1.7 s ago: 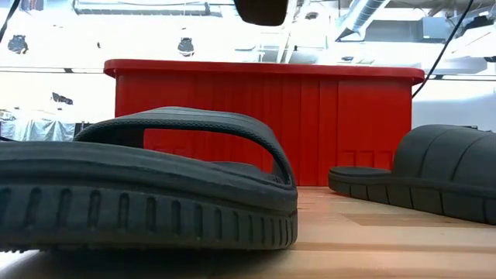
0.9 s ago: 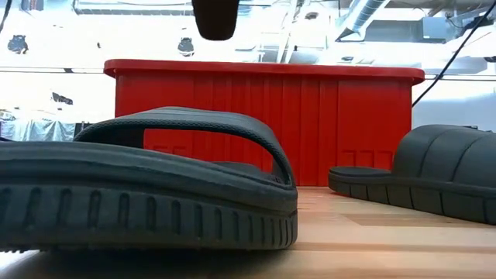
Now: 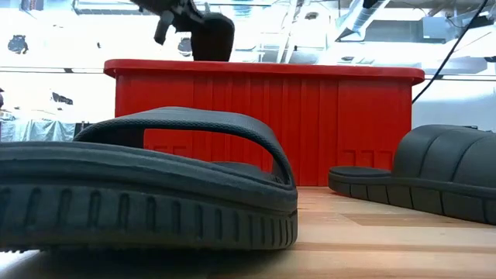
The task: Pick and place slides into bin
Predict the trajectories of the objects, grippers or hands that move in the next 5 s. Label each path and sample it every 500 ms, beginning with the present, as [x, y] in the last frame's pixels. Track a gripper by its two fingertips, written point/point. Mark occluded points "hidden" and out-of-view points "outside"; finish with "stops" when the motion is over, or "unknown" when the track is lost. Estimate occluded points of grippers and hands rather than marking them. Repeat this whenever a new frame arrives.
robot's left gripper: [213, 29]/[213, 31] [211, 74]/[210, 75] [207, 81]/[206, 82] [206, 95]/[205, 96] [204, 97]/[203, 98] [203, 98]/[200, 100] [202, 99]/[200, 101] [206, 95]/[203, 97] [204, 97]/[201, 100] [205, 96]/[199, 103] [202, 96]/[196, 103]
robot's right gripper: outside/[367, 7] outside/[373, 11] outside/[373, 12] outside/[374, 12] outside/[374, 12] outside/[374, 13] outside/[375, 13] outside/[376, 14] stops

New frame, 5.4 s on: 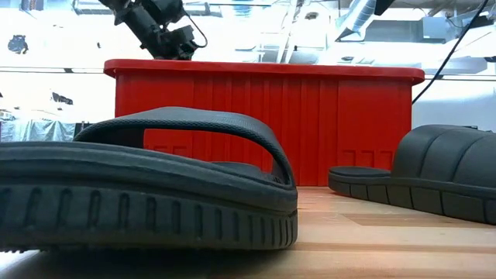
robot's left gripper: [197, 86]/[190, 90] [187, 78]/[183, 81] [188, 18]/[189, 16] outside outside outside outside outside outside outside outside
robot's right gripper: outside/[379, 15] outside/[377, 14] [359, 3]/[354, 16] [332, 8]/[334, 17] outside/[309, 5] [288, 6]/[292, 14] [310, 36]/[309, 40] [321, 12]/[318, 21] [353, 12]/[354, 21] [366, 34]/[362, 56] [380, 13]/[363, 51]

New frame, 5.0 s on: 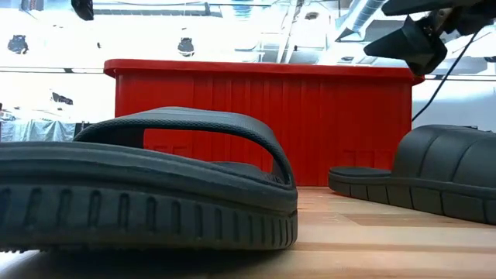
black slide sandal: [431, 175] [431, 175] [431, 175] [430, 176] [430, 177] [436, 170] [441, 124] [415, 24] [340, 37] [279, 52] [277, 74]
robot's right gripper: [380, 13]/[363, 51] [363, 82]/[360, 105] [379, 137]/[381, 147] [386, 171]/[388, 173] [369, 196]/[373, 196] [377, 180]/[377, 180] [370, 122]/[370, 123] outside outside [277, 42]/[277, 43] [277, 96]/[277, 96]

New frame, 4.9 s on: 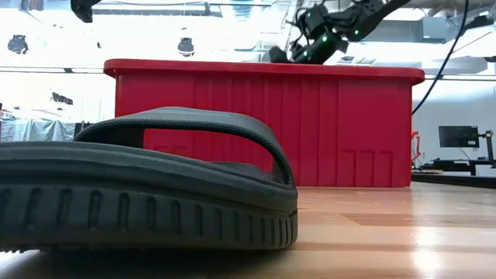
robot's left gripper: outside [124, 1]/outside [124, 5]/outside [123, 17]/[118, 5] stops
robot's right gripper: [276, 89]/[276, 89] [278, 104]/[278, 104] [280, 106]/[280, 106] [282, 109]/[282, 109] [284, 112]/[285, 112] [289, 124]/[289, 124] [290, 127]/[290, 127] [288, 127]/[289, 127] [288, 126]/[288, 126] stops

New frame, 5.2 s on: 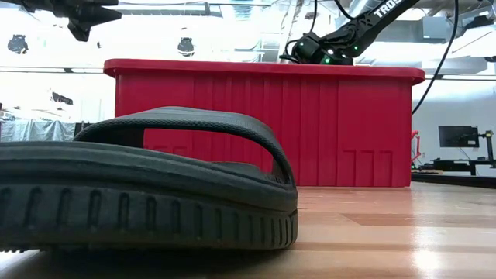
black slide sandal with ribbed sole: [150, 184] [150, 184] [150, 184] [150, 184] [150, 184] [150, 184] [150, 184] [150, 184] [150, 184] [147, 169] [144, 156]
robot's left gripper: [123, 17]/[119, 6] [123, 18]/[119, 7] [123, 18]/[119, 6] [123, 16]/[119, 5] [123, 16]/[119, 2] [115, 39]/[113, 25] [114, 42]/[112, 27] [114, 45]/[113, 31] [114, 45]/[113, 32] [113, 48]/[112, 34] [112, 50]/[111, 36]
robot's right gripper: [284, 124]/[289, 126] [280, 118]/[286, 120] [271, 80]/[275, 81] [274, 47]/[274, 49] [241, 4]/[240, 12] [229, 105]/[230, 109] [233, 123]/[233, 127] [222, 145]/[222, 151] [227, 155]/[228, 157] [229, 157]/[229, 159] [232, 196]/[232, 195]

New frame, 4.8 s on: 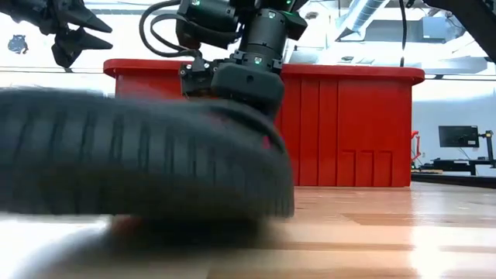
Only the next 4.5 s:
black slide sandal with ribbed sole: [144, 157] [144, 155] [198, 203] [265, 141] [269, 60] [282, 23] [307, 46] [322, 87] hidden hidden
robot's right gripper: [231, 185]/[232, 185] [234, 196]/[234, 196] [245, 148]/[245, 148] [261, 58]/[261, 58] outside outside [329, 0]/[330, 0] [327, 48]/[327, 48] [323, 78]/[323, 78] [324, 99]/[324, 99]

